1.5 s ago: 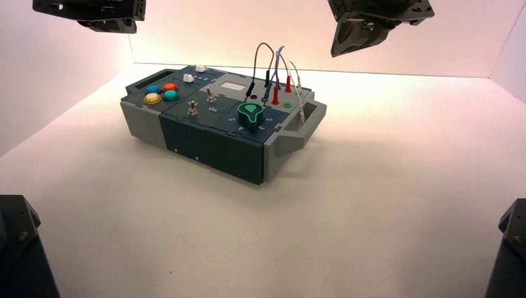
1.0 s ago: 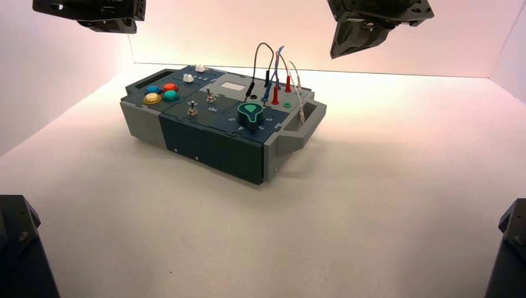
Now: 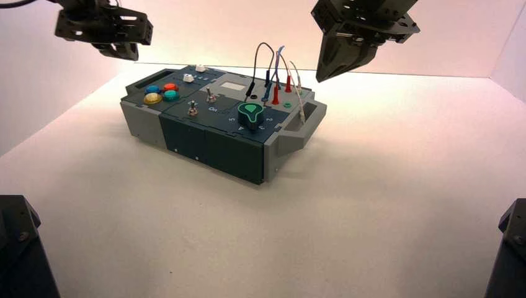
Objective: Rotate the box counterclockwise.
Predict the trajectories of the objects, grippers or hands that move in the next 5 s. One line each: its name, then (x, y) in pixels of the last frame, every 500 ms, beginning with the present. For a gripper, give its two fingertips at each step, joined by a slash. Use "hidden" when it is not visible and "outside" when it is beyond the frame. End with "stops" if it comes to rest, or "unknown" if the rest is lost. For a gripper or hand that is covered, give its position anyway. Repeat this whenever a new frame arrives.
robot's left gripper: (129, 57)/(129, 57) (140, 64)/(140, 64) (145, 67)/(145, 67) (146, 69)/(146, 69) (156, 77)/(156, 77) stops
robot's right gripper: (322, 75)/(323, 75) (323, 90)/(323, 90) (318, 102)/(319, 102) (310, 115)/(310, 115) (307, 111)/(307, 111) (304, 116)/(305, 116) (318, 102)/(318, 102) (307, 95)/(307, 95) (315, 94)/(316, 94) (316, 98)/(317, 98) (308, 112)/(308, 112)

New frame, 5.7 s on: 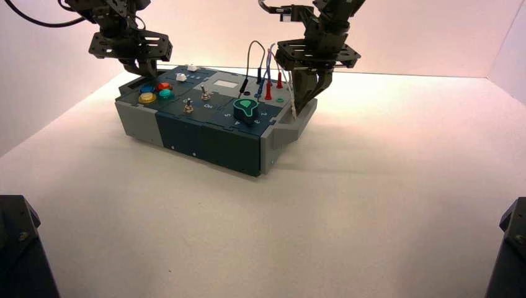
control box with buttons and wires: (217, 116) (219, 114) (222, 108) (224, 103) (225, 100) (229, 100) (238, 102) (263, 105) (272, 105) stops
robot's left gripper: (154, 75)/(154, 75) (153, 74)/(153, 74) (153, 75)/(153, 75) (153, 76)/(153, 76) (152, 80)/(152, 80) (152, 90)/(152, 90) (164, 95)/(165, 95) (191, 100)/(191, 100) (232, 95)/(232, 95) (231, 88)/(231, 88) (230, 88)/(230, 88)
robot's right gripper: (299, 108)/(299, 108) (304, 101)/(305, 101) (308, 88)/(308, 88) (305, 74)/(305, 74) (303, 74)/(303, 74) (303, 74)/(304, 74) (308, 73)/(308, 73) (316, 67)/(316, 67) (296, 62)/(297, 62) (304, 61)/(304, 61) (306, 47)/(306, 47)

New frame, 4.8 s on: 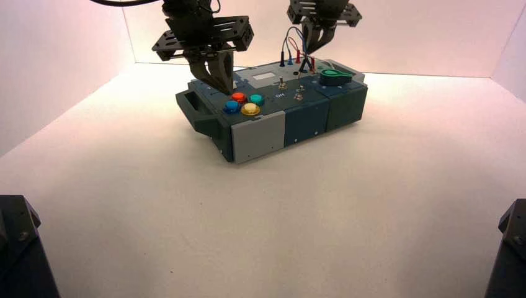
control box with buttons and wires: (271, 105) (271, 105) (271, 105) (271, 105) (271, 105) (271, 105) (270, 105) (269, 105) (266, 104) (263, 102) (262, 101)
robot's left gripper: (230, 88)/(231, 88) (230, 89)/(230, 89) (229, 88)/(229, 88) (211, 97)/(211, 97) (207, 100)/(207, 100) (196, 109)/(196, 109) (201, 113)/(201, 113) (203, 113)/(203, 113) (206, 113)/(206, 113) (209, 112)/(209, 112) (210, 110)/(210, 110)
robot's right gripper: (305, 50)/(306, 50) (317, 46)/(317, 46) (327, 52)/(327, 52) (337, 58)/(337, 58) (338, 66)/(338, 66) (337, 66)/(337, 66) (330, 65)/(330, 65) (324, 64)/(324, 64) (316, 63)/(316, 63) (304, 59)/(304, 59) (312, 60)/(312, 60)

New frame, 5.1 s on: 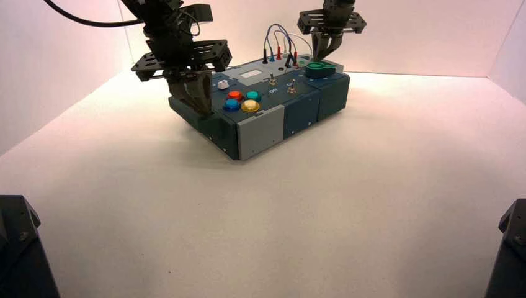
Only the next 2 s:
robot's left gripper: (210, 110)/(210, 110) (207, 74)/(208, 74) (195, 35)/(196, 35) (164, 12)/(164, 12) (165, 26)/(165, 26)
robot's right gripper: (314, 58)/(314, 58) (313, 45)/(314, 45) (329, 17)/(330, 17) (371, 12)/(371, 12) (385, 31)/(386, 31)

